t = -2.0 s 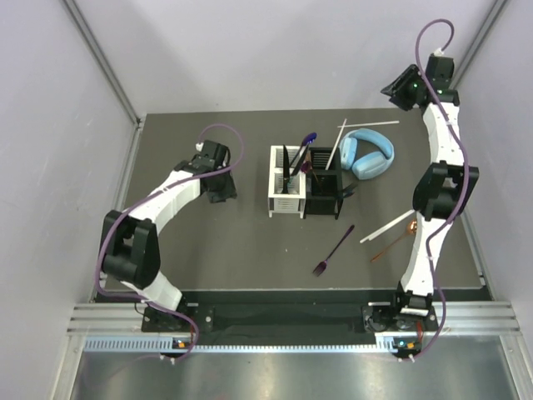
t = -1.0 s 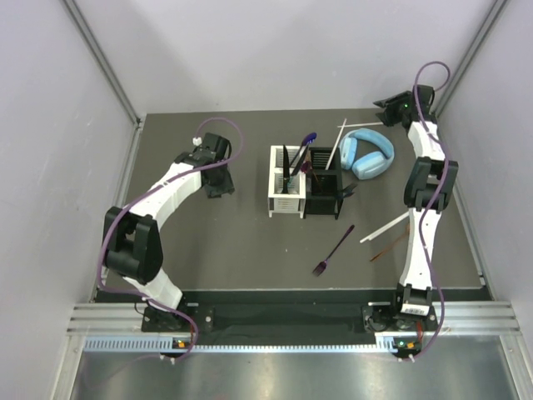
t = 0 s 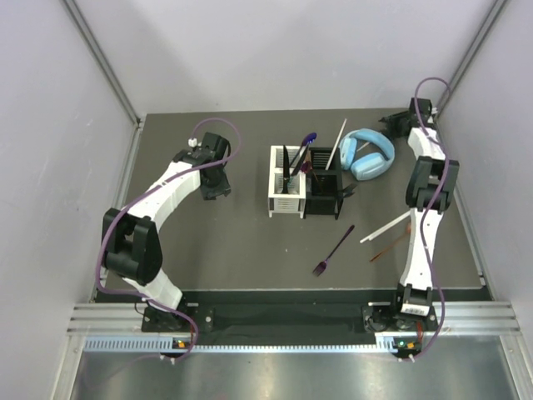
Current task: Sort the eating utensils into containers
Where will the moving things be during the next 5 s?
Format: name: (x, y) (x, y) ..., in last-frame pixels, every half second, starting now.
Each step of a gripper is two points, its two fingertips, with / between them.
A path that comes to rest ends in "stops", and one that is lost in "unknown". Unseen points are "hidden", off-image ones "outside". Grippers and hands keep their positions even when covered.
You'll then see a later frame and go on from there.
white chopstick: (373, 141) (385, 145) (386, 145) (386, 145) (386, 145) (386, 144) (386, 146) (384, 153) (382, 157) stops
light blue headphones: (366, 154) (366, 154) (366, 154) (366, 154) (366, 154) (367, 155) (368, 159) (369, 169) (370, 178) stops
right gripper: (379, 120)/(381, 132) (404, 136)/(410, 152) (404, 138)/(413, 154) (406, 116)/(412, 130) (389, 137)/(396, 150) (394, 112)/(399, 125) (393, 112)/(398, 125) (389, 138)/(396, 152) (386, 158)/(395, 172) (398, 116)/(406, 128) (364, 128)/(373, 139)

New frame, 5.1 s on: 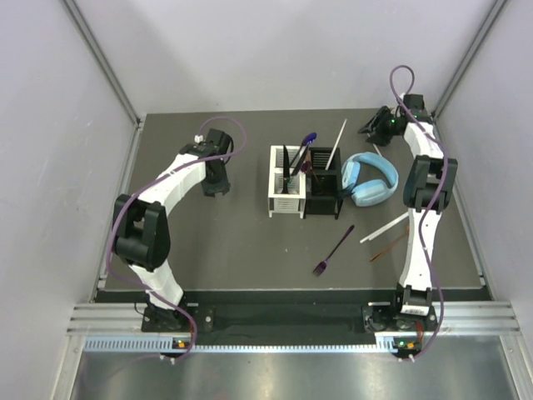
white chopstick: (382, 157) (382, 157) (387, 161) (394, 166) (401, 171) (402, 168) (402, 168) (402, 168) (406, 168) (410, 168) (411, 134)
left gripper: (207, 197)/(227, 193) (207, 198)/(227, 195) (208, 200)/(228, 196) (208, 202)/(228, 199) (209, 204)/(228, 201) (209, 209)/(228, 206) (209, 212)/(227, 210) stops
right gripper: (358, 132)/(367, 142) (360, 134)/(369, 144) (369, 137)/(378, 147) (381, 142)/(391, 152) (393, 146)/(403, 157) (404, 143)/(416, 154) (404, 154)/(416, 164) (400, 164)/(412, 174) (402, 169)/(411, 175) (404, 174)/(410, 176) (403, 146)/(408, 149)

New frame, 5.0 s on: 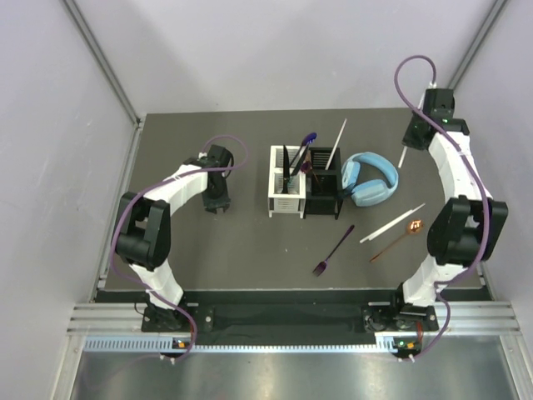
white chopstick: (411, 131) (365, 117) (334, 122) (328, 131) (326, 141) (333, 146) stops
right gripper: (403, 143)/(408, 146) (361, 133)/(366, 136) (332, 138)/(336, 140) (325, 149)/(329, 151) (322, 161)/(326, 164) (323, 156)/(328, 165) (385, 155)/(394, 165) (394, 200)/(409, 217) (378, 220)/(394, 235) (375, 220)/(389, 233) (382, 218)/(392, 227)

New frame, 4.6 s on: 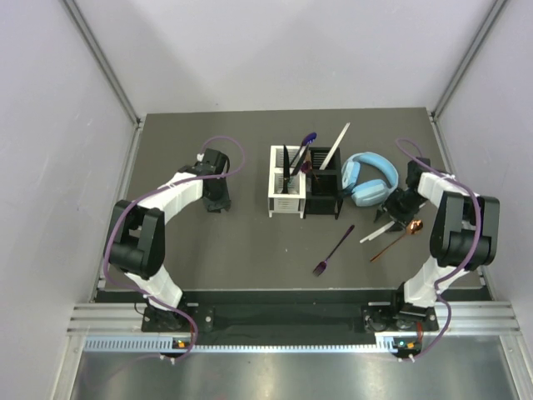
white chopstick: (396, 222) (400, 215) (404, 209) (396, 143) (364, 108) (335, 119) (327, 132) (329, 144) (336, 148) stops
right gripper: (375, 219)/(389, 233) (384, 217)/(393, 226) (393, 215)/(398, 220) (384, 160)/(388, 164) (355, 131)/(359, 134) (330, 141)/(334, 144) (322, 152)/(327, 156) (330, 152)/(338, 159) (363, 158)/(374, 168) (382, 210)/(396, 220) (378, 227)/(391, 235)

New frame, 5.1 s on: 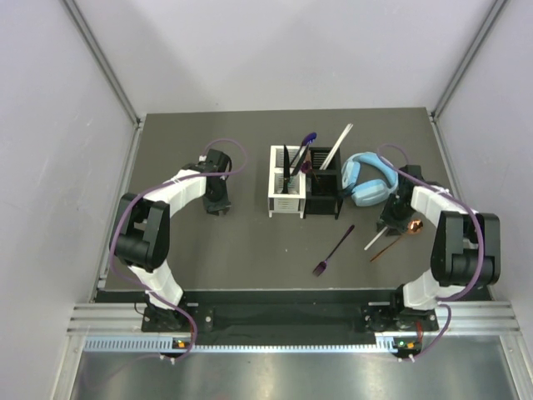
white chopstick: (386, 228) (385, 228) (399, 173) (375, 134) (336, 122) (326, 128) (322, 140) (321, 146) (322, 147) (324, 145) (323, 136)
right gripper: (377, 227)/(389, 235) (381, 229)/(386, 232) (394, 179)/(398, 182) (370, 141)/(375, 144) (333, 130)/(337, 132) (324, 135)/(329, 138) (323, 143)/(329, 148) (323, 149)/(330, 155) (323, 154)/(329, 158) (323, 156)/(329, 159) (322, 150)/(328, 152)

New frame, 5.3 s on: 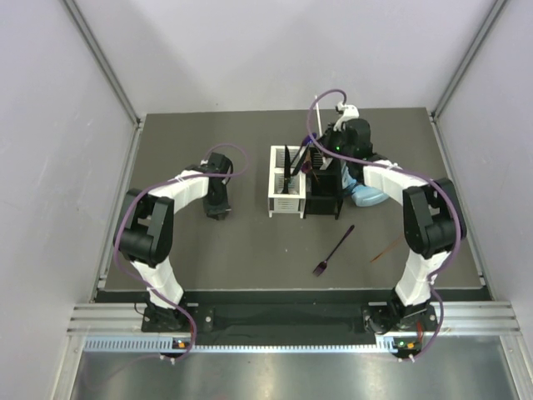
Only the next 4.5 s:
white chopstick: (321, 129) (318, 132) (313, 142) (312, 151) stops
right gripper: (319, 145)/(325, 147) (317, 150)/(323, 152) (315, 158)/(321, 163) (320, 154)/(327, 164) (336, 137)/(344, 148) (362, 159)/(372, 173) (397, 211)/(410, 228) (396, 235)/(406, 247) (397, 236)/(404, 243) (399, 237)/(403, 241)

